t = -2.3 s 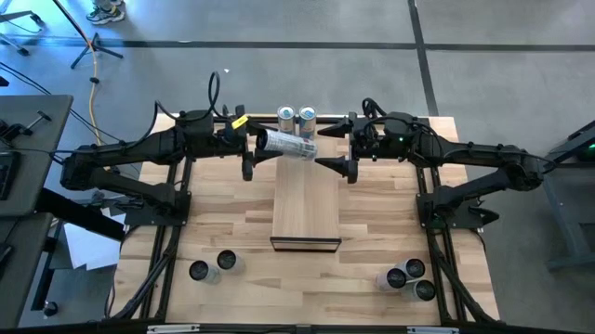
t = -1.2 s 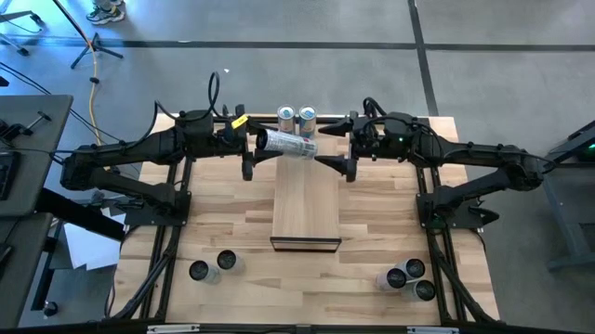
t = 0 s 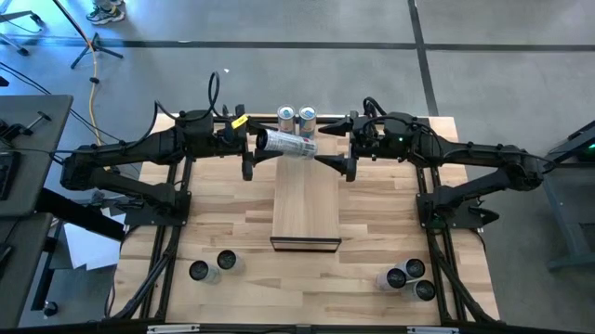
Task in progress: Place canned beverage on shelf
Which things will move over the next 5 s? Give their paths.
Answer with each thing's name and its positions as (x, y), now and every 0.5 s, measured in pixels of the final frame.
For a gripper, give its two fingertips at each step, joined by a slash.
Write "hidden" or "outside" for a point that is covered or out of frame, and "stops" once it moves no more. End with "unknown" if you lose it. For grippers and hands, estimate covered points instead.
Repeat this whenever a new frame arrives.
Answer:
silver beverage can with black top: (286, 144) (286, 144) (286, 144) (288, 144) (294, 144) (300, 145) stops
robot's left gripper: (279, 132)/(281, 148) (279, 131)/(281, 148) (279, 131)/(281, 148) (279, 131)/(281, 148) (279, 132)/(281, 148) (293, 132)/(295, 149) (298, 135)/(300, 151) stops
robot's right gripper: (316, 156)/(318, 131) (316, 156)/(318, 131) (316, 153)/(319, 132) (316, 156)/(320, 133) (316, 156)/(320, 133) (311, 161)/(315, 137) (308, 159)/(314, 134) (300, 162)/(304, 137) stops

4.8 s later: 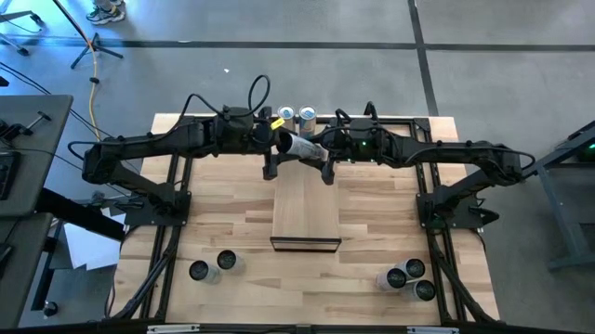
silver beverage can with black top: (302, 147) (304, 146) (314, 145) (324, 147) (324, 146) (308, 134) (294, 136) (291, 139) stops
robot's left gripper: (297, 135)/(299, 152) (295, 130)/(299, 150) (286, 122)/(292, 150) (253, 107)/(260, 138) (254, 110)/(260, 140) (258, 112)/(264, 142) (258, 118)/(263, 145) (268, 137)/(275, 160) (268, 135)/(276, 158) (268, 137)/(270, 142) (277, 136)/(277, 136)
robot's right gripper: (300, 158)/(304, 141) (301, 158)/(304, 141) (301, 157)/(305, 141) (325, 158)/(328, 142) (324, 154)/(327, 140) (300, 150)/(304, 137) (289, 149)/(294, 138) stops

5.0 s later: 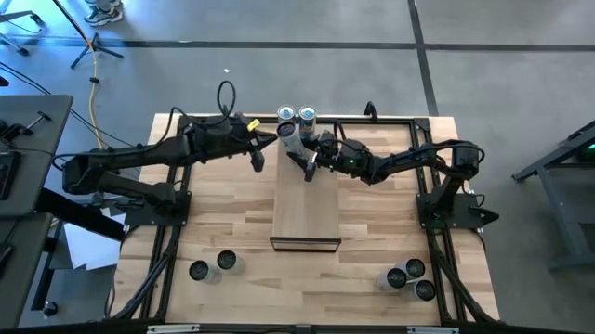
robot's right gripper: (289, 153)/(294, 142) (289, 154)/(294, 142) (288, 156)/(294, 144) (288, 157)/(293, 144) (288, 156)/(294, 143) (288, 160)/(294, 144) (288, 157)/(297, 138) (291, 158)/(300, 138) (304, 163)/(312, 142) (326, 168)/(333, 146) (336, 169)/(343, 147)

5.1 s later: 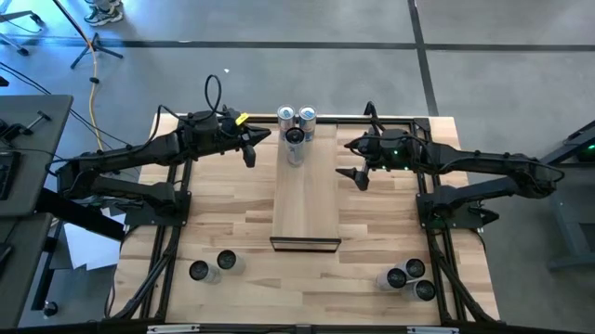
robot's left gripper: (270, 132)/(270, 132) (270, 132)/(270, 132) (270, 132)/(270, 132) (270, 132)/(270, 132) (270, 131)/(270, 132) (253, 121)/(253, 122) (249, 119)/(249, 119) stops
robot's right gripper: (336, 169)/(343, 147) (336, 169)/(344, 148) (335, 167)/(345, 150) (335, 165)/(345, 152) (335, 165)/(345, 151) (333, 165)/(335, 160) (313, 160)/(314, 160) (305, 162)/(305, 162) (302, 157)/(302, 157) (302, 151)/(302, 151) (298, 154)/(298, 154)

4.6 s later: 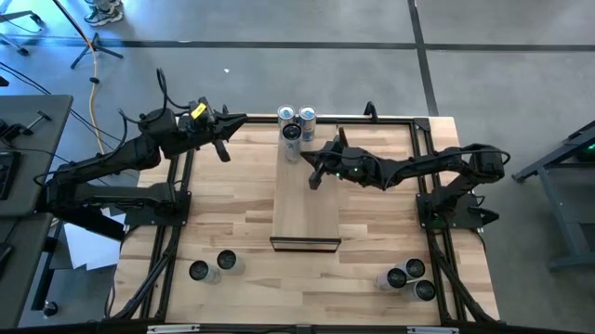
robot's right gripper: (301, 154)/(301, 154) (293, 156)/(293, 156) (292, 156)/(292, 156) (296, 157)/(296, 157) (298, 152)/(298, 152) (295, 149)/(295, 149) (291, 147)/(291, 147) (300, 166)/(300, 166) (330, 167)/(330, 167) (329, 165)/(329, 165) (327, 162)/(327, 162)

